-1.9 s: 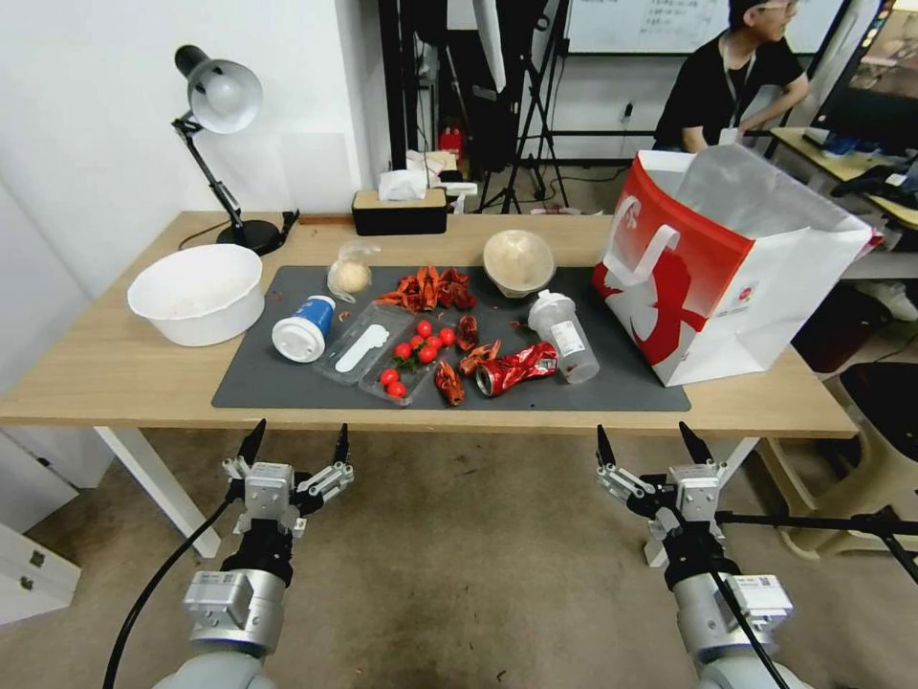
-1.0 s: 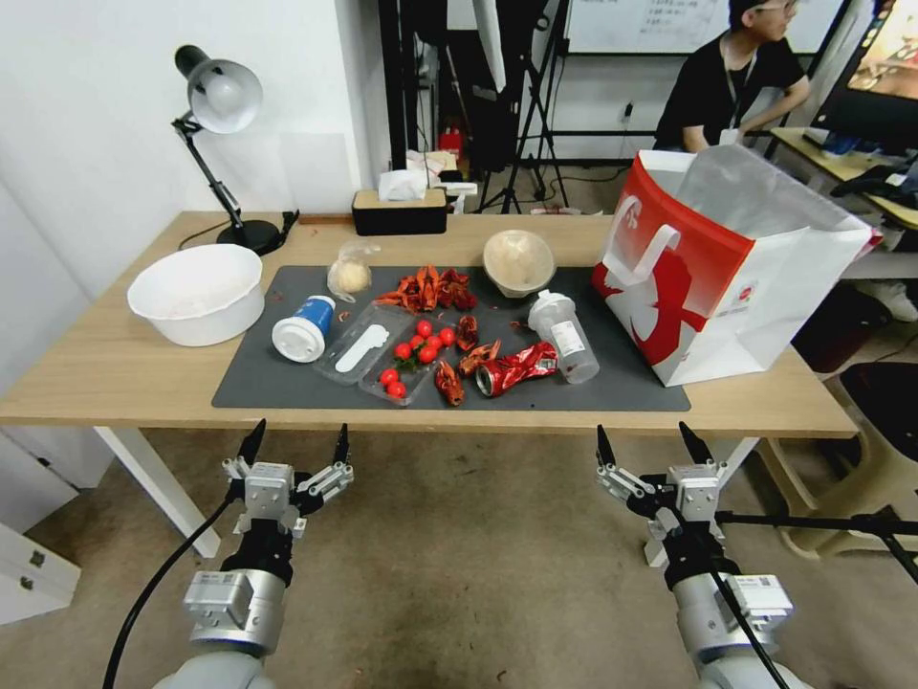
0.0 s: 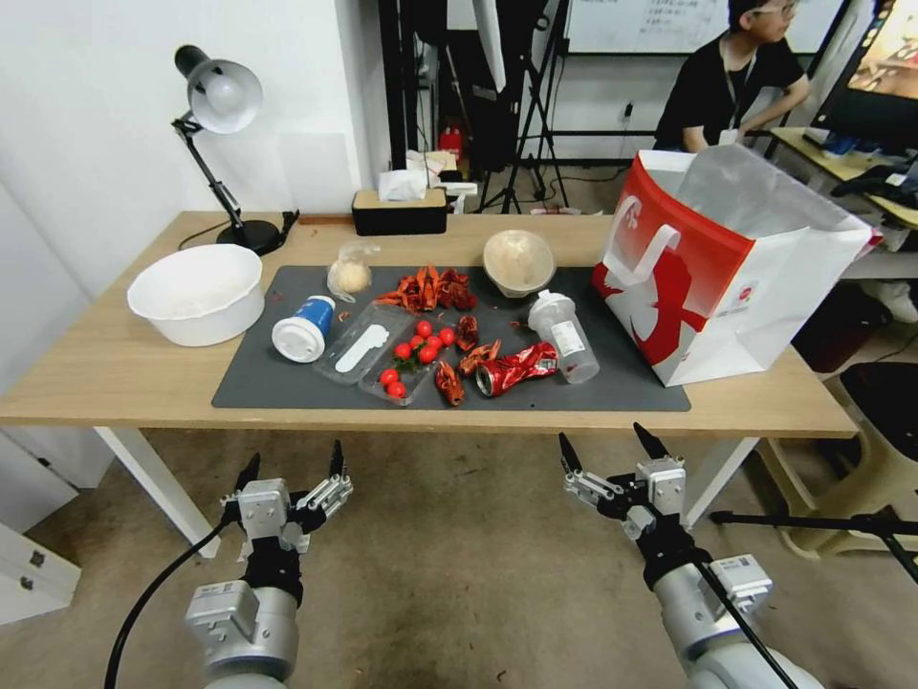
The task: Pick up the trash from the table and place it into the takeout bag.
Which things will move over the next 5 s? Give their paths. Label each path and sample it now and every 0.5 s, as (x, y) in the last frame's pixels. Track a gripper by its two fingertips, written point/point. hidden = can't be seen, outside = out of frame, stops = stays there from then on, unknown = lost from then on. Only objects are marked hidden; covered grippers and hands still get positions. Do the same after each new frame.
clear plastic cup: (564, 336) (564, 336) (564, 336) (564, 336) (564, 336) (564, 336) (565, 335) (580, 294) (604, 227) (680, 187) (740, 168)
robot's right gripper: (636, 422)/(564, 432) (640, 376)/(569, 388) (661, 330)/(596, 334) (646, 315)/(586, 317) (619, 301)/(563, 302) (597, 308)/(542, 312) (585, 318)/(537, 321) (577, 306)/(552, 307) (581, 254)/(572, 255) (615, 184)/(610, 185) (761, 122)/(730, 123)

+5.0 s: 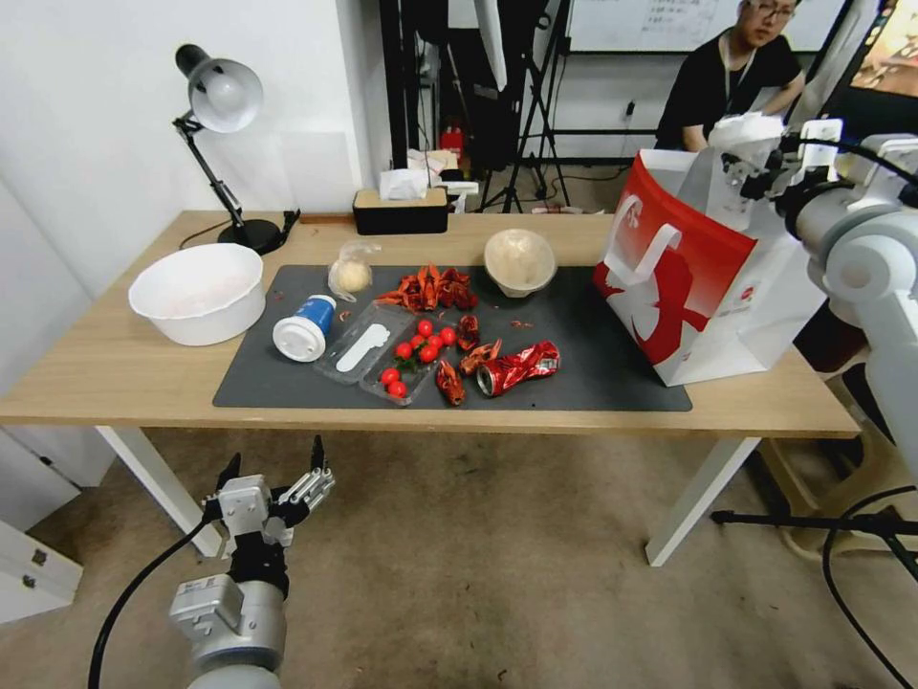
robot's right gripper: (761, 122)/(730, 123) (781, 161)/(710, 163) (778, 168)/(703, 171) (775, 137)/(697, 141) (714, 210)/(638, 221) (687, 340)/(617, 345) (678, 419)/(611, 418) (669, 431)/(604, 431) (650, 419)/(588, 425) (603, 341)/(554, 376) (553, 297)/(527, 354)

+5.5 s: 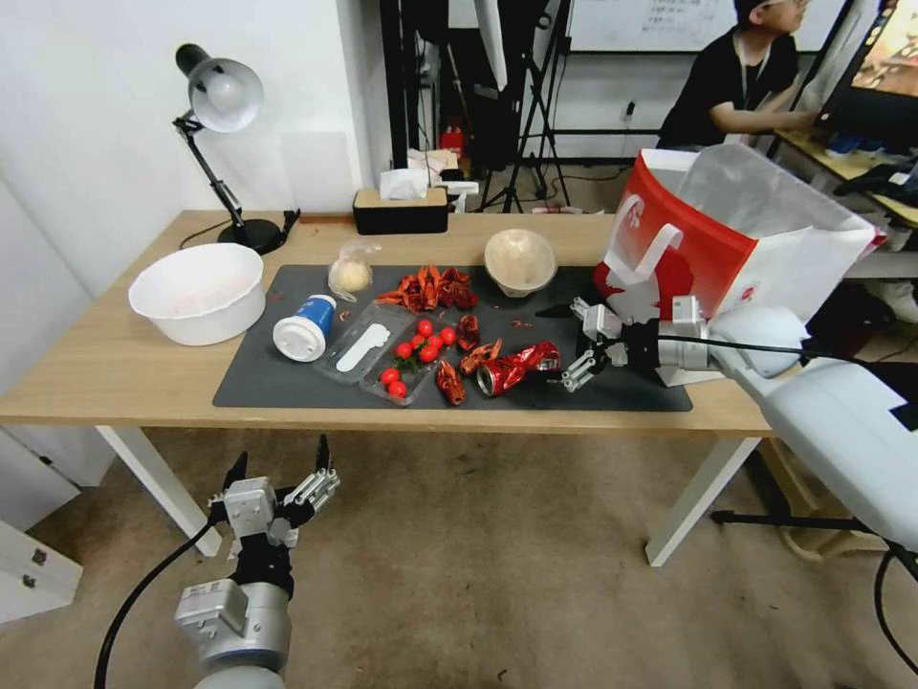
crushed red can: (518, 369) (518, 369) (520, 369) (522, 369) (525, 369) (529, 329) (571, 208) (673, 137) (757, 123) hidden hidden
robot's right gripper: (537, 317)/(529, 373) (537, 324)/(533, 377) (536, 330)/(534, 382) (528, 337)/(527, 385) (527, 361)/(528, 383) (526, 338)/(524, 358) (570, 217)/(554, 230) (663, 155)/(639, 158) (775, 136)/(746, 131) (788, 169)/(725, 156) (782, 162)/(707, 149)

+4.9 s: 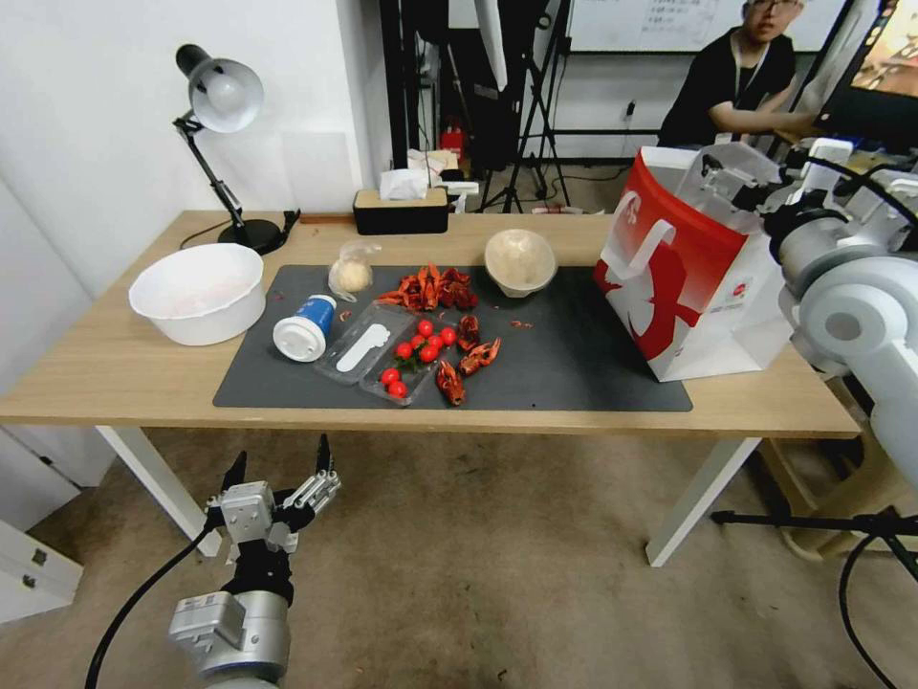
robot's right gripper: (788, 165)/(714, 151) (753, 185)/(674, 182) (730, 273)/(649, 276) (685, 411)/(615, 408) (684, 431)/(614, 426) (675, 425)/(607, 420) (619, 366)/(580, 338) (592, 330)/(572, 290) (562, 308)/(548, 261) (545, 305)/(528, 259) (530, 298)/(515, 262)

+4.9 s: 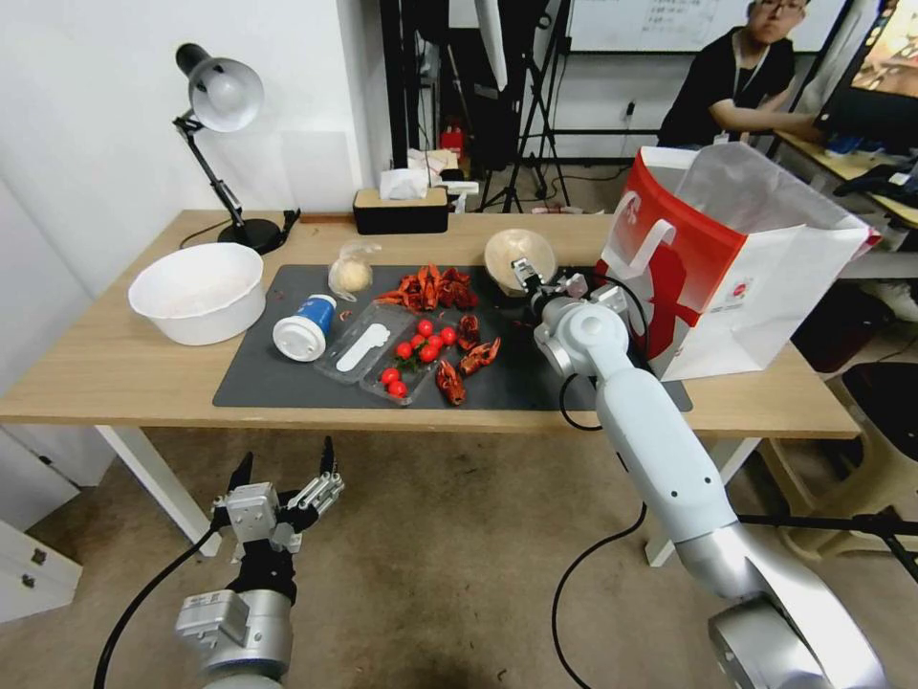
beige paper bowl: (519, 263) (518, 259) (520, 245) (545, 181) (635, 100) (760, 95) hidden hidden hidden hidden hidden
robot's right gripper: (533, 301)/(516, 260) (529, 289)/(522, 274) (530, 284)/(530, 283) (543, 264)/(543, 264) (598, 165)/(598, 165) (802, 126)/(794, 125) (808, 155)/(750, 148) (818, 155)/(730, 145) (787, 144)/(701, 135) (702, 258)/(626, 256) (669, 381)/(599, 380)

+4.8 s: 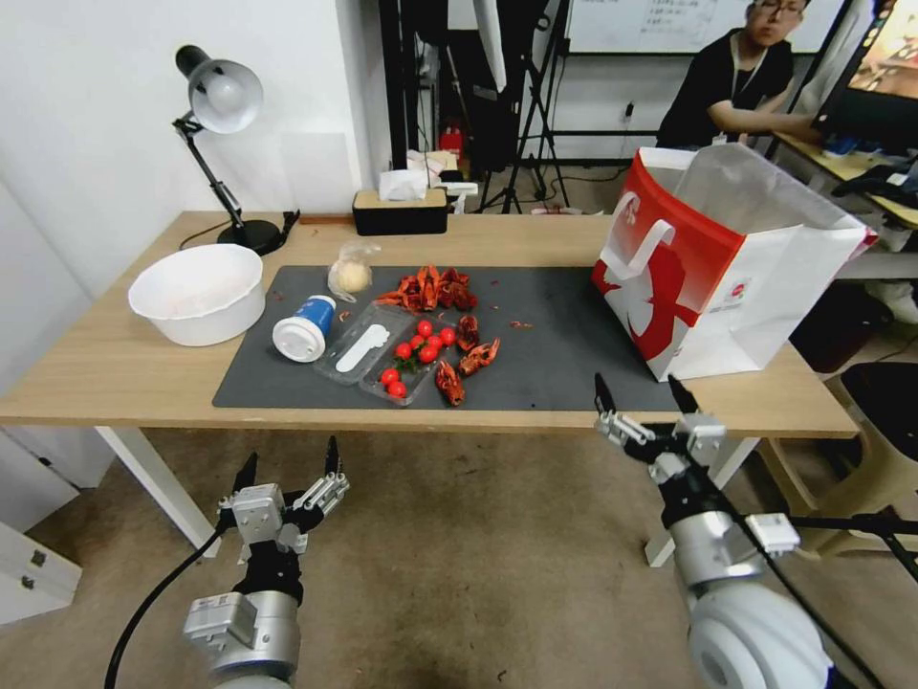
blue paper cup with white lid: (304, 329) (304, 329) (304, 329) (304, 329) (304, 329) (304, 326) (300, 324) (296, 324) (305, 278) (345, 227) (403, 189)
robot's left gripper: (257, 455)/(333, 439) (258, 453)/(333, 437) (251, 396)/(323, 384) (258, 369)/(326, 362) (276, 317)/(335, 315) (283, 314)/(339, 315) (272, 328)/(328, 329) (267, 333)/(319, 333) (280, 295)/(319, 295) (319, 239)/(359, 250) (440, 159)/(478, 180)
robot's right gripper: (674, 360)/(603, 360) (661, 413)/(594, 412) (661, 429)/(594, 428) (663, 429)/(595, 427) (661, 432)/(593, 430) (662, 433)/(594, 432) (661, 434)/(592, 434) (662, 433)/(593, 433) (660, 434)/(592, 433) (657, 432)/(588, 432) (663, 426)/(593, 425)

